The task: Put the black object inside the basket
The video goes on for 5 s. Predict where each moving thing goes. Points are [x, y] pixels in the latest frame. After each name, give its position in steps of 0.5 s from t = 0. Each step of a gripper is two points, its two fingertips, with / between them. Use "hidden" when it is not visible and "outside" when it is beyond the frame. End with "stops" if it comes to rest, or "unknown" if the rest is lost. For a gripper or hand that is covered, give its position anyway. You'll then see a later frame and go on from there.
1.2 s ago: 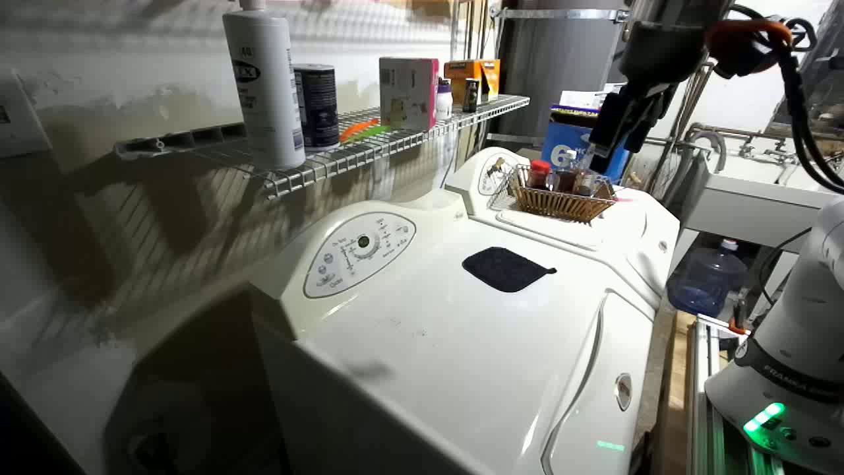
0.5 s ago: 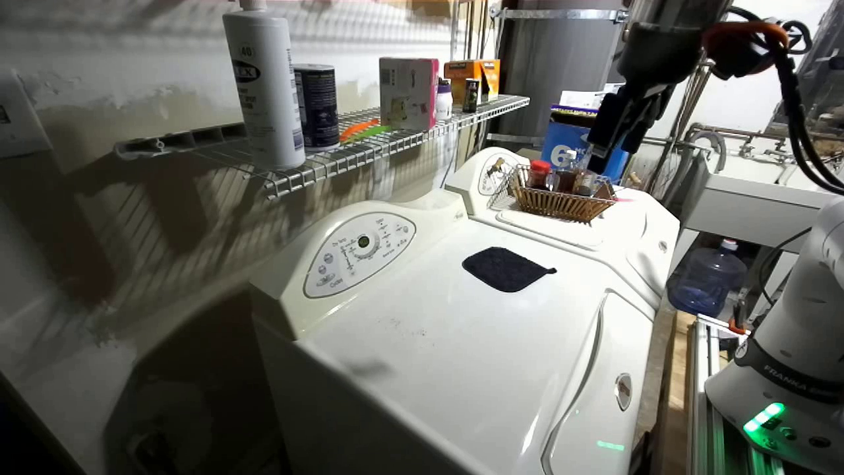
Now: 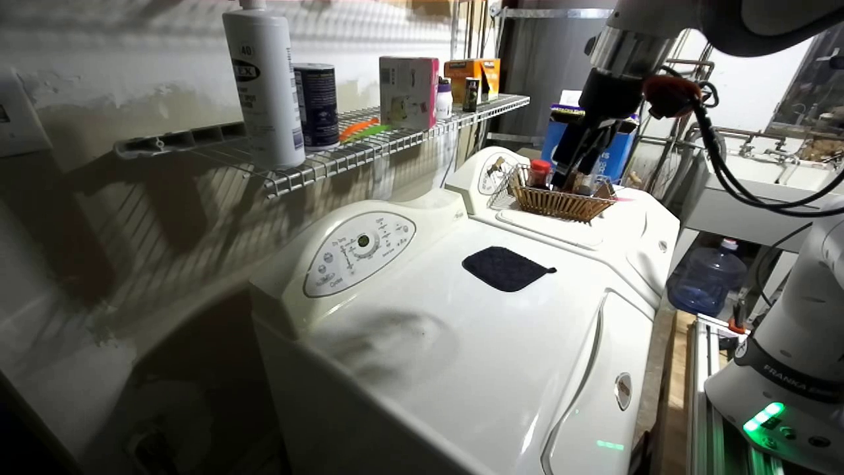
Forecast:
black pot holder: [505, 269] [505, 269] [505, 269] [505, 269] [505, 269] [505, 269] [506, 269] [504, 268] [504, 269] [508, 219] [511, 197]
gripper: [582, 171]/[558, 184] [564, 201]/[541, 211] [547, 222]/[525, 233] [534, 243]/[512, 254] [528, 254]/[506, 265] [520, 260]/[499, 271] [519, 264]/[498, 274] [510, 267]/[500, 272] [514, 266]/[511, 268] [520, 218]/[516, 220] [526, 188]/[522, 190]

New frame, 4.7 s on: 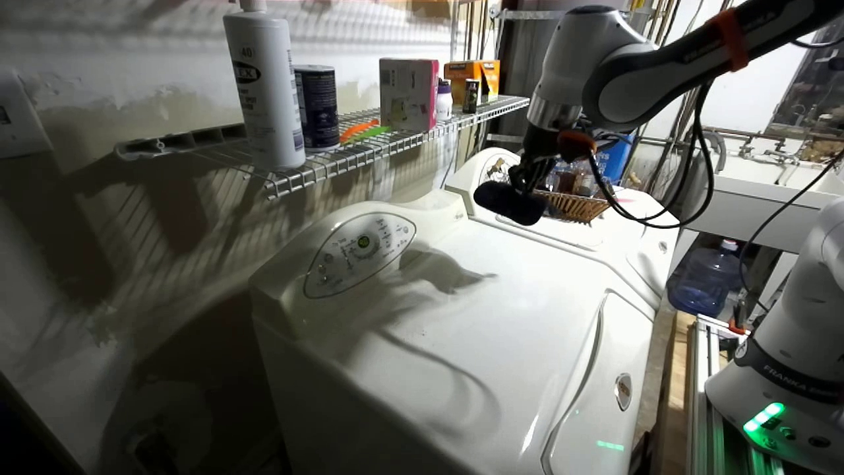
black pot holder: [509, 202] [512, 194] [512, 175] [512, 146] [523, 153] [534, 161] [537, 169] [533, 187] stops
gripper: [523, 199]/[519, 201] [526, 189]/[522, 190] [525, 172]/[520, 172] [525, 148]/[521, 148] [531, 156]/[526, 156] [539, 160]/[535, 159] [532, 164]/[528, 163] [541, 156]/[523, 153] [540, 160]/[511, 164] [542, 164]/[511, 174] [559, 168]/[532, 185]

